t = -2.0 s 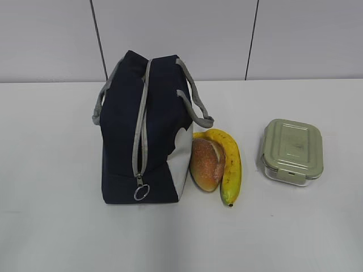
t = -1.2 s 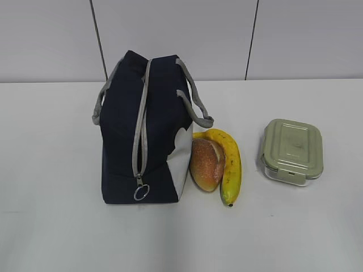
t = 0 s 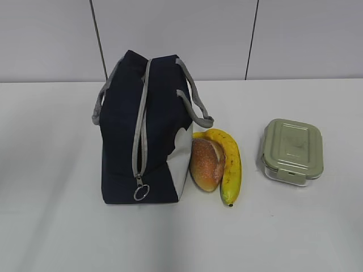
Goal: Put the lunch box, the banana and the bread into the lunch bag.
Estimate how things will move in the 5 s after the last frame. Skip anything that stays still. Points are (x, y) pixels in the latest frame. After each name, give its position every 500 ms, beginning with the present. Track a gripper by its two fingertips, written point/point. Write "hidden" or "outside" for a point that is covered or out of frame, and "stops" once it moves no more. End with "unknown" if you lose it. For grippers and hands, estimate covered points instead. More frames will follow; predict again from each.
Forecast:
robot's left gripper: outside (53, 46)/(70, 39) (92, 69)/(113, 64) (107, 81)/(133, 72) (120, 83)/(121, 82) stops
robot's right gripper: outside outside outside outside outside outside outside outside (356, 165)/outside (331, 146)/(359, 158) (328, 142)/(354, 154)

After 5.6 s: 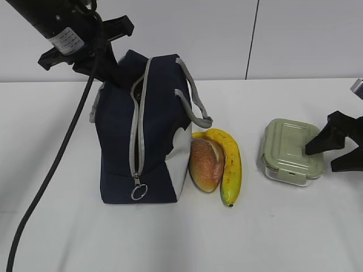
navy lunch bag: (143, 129) (143, 129) (143, 129) (143, 129) (143, 129) (144, 129) (146, 128) (147, 127) (150, 126) (152, 125) (154, 125)
green-lidded lunch box: (292, 152) (290, 151) (287, 150) (284, 149) (280, 147) (256, 124) (221, 88) (185, 51) (173, 50) (180, 78) (180, 101)
robot's left gripper: (121, 83)/(121, 83) (121, 84)/(121, 84) (121, 84)/(121, 84) (121, 84)/(121, 84) (121, 84)/(121, 84) (121, 85)/(121, 85) (129, 81)/(129, 81) (130, 77)/(130, 77) stops
robot's right gripper: (309, 152)/(332, 166) (301, 148)/(321, 164) (291, 146)/(307, 163) (292, 145)/(303, 158) (290, 143)/(300, 156) (286, 113)/(293, 126) (269, 60)/(274, 75) (204, 15)/(210, 34) (180, 54)/(188, 70) (194, 86)/(206, 95) (192, 98)/(204, 107)

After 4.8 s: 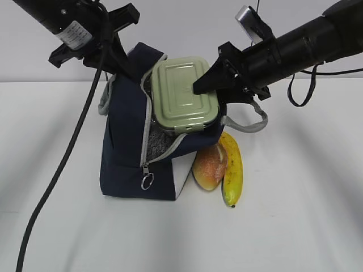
navy lunch bag: (154, 125) (154, 125) (155, 125) (155, 125) (154, 125) (154, 126) (154, 126) (154, 126) (150, 127) stops
green-lidded lunch box: (184, 96) (173, 110) (169, 113) (166, 117) (164, 120) (161, 123) (155, 124) (154, 128) (152, 135) (150, 137) (150, 138)
robot's left gripper: (132, 75)/(132, 75) (132, 75)/(132, 75) (134, 74)/(134, 74) (134, 75)/(134, 75) (133, 77)/(133, 77) (133, 77)/(133, 77) (133, 77)/(134, 77) (133, 78)/(133, 78) (126, 84)/(127, 84) (124, 85)/(124, 85) (124, 85)/(124, 85)
robot's right gripper: (195, 90)/(207, 99) (177, 105)/(190, 114) (173, 105)/(186, 113) (173, 116)/(187, 121) (167, 121)/(181, 127) (170, 122)/(184, 128) (169, 123)/(187, 130) (164, 118)/(182, 125) (168, 76)/(184, 85) (203, 56)/(223, 63) (222, 108)/(244, 114)

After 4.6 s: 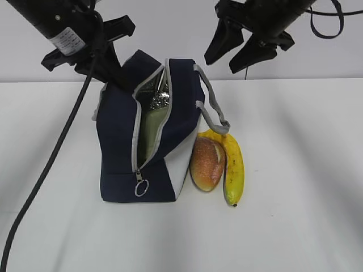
yellow banana: (231, 162) (231, 162) (231, 162) (231, 162) (231, 162) (231, 162) (231, 162) (231, 162) (240, 160) (276, 132) (253, 69)
robot's right gripper: (206, 60)/(227, 68) (228, 122)/(250, 127) (238, 146)/(260, 150) (236, 153)/(259, 157) (234, 167)/(256, 171) (228, 162)/(249, 167) (224, 163)/(245, 167) (227, 165)/(240, 169) (235, 169)/(247, 172) (276, 139)/(288, 142) (256, 70)/(267, 76)

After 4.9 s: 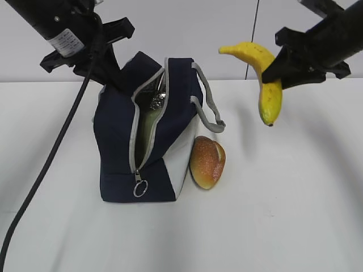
navy lunch bag: (147, 128) (147, 128) (147, 128) (149, 130) (152, 132) (156, 132) (157, 131) (156, 127) (155, 125) stops
green-lidded lunch box: (150, 138) (150, 138) (150, 138) (150, 138) (153, 138) (157, 137) (159, 137) (157, 137) (156, 138) (154, 138) (153, 138)
yellow banana: (264, 77) (199, 28) (169, 57) (165, 85) (178, 104) (188, 112) (190, 113) (177, 102) (167, 107) (163, 115) (162, 115)
robot's left gripper: (123, 87)/(123, 87) (123, 87)/(123, 87) (124, 86)/(124, 86) (124, 85)/(124, 85) (123, 85)/(123, 85) (122, 85)/(122, 85) (122, 83)/(122, 83) (129, 79)/(129, 79) (133, 76)/(133, 76) (133, 76)/(134, 76) (131, 78)/(131, 78)
robot's right gripper: (263, 83)/(275, 88) (205, 23)/(212, 37) (170, 63)/(177, 75) (163, 86)/(171, 96) (179, 114)/(189, 121) (194, 117)/(204, 124) (196, 118)/(206, 124) (177, 108)/(187, 115) (161, 88)/(178, 105) (163, 43)/(181, 69) (223, 65)/(249, 77)

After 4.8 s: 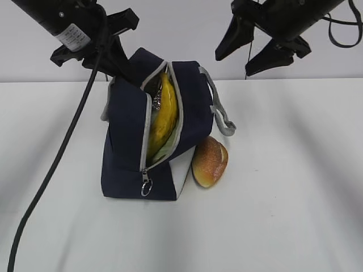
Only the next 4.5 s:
green-lidded lunch box: (153, 138) (151, 138) (151, 138) (150, 138) (150, 138) (150, 138) (149, 138) (147, 138) stops
yellow banana: (162, 115) (161, 116) (160, 116) (159, 116) (158, 116) (158, 116) (156, 116) (155, 116) stops
bread roll: (210, 162) (209, 162) (209, 162) (209, 162) (209, 162) (209, 161) (206, 160) (205, 161) (212, 150) (219, 140)
robot's right gripper: (214, 57)/(239, 71) (236, 103)/(263, 115) (229, 122)/(254, 133) (212, 142)/(236, 156) (208, 152)/(233, 168) (202, 152)/(224, 170) (196, 148)/(215, 165) (198, 152)/(212, 164) (206, 155)/(218, 169) (216, 146)/(228, 160)

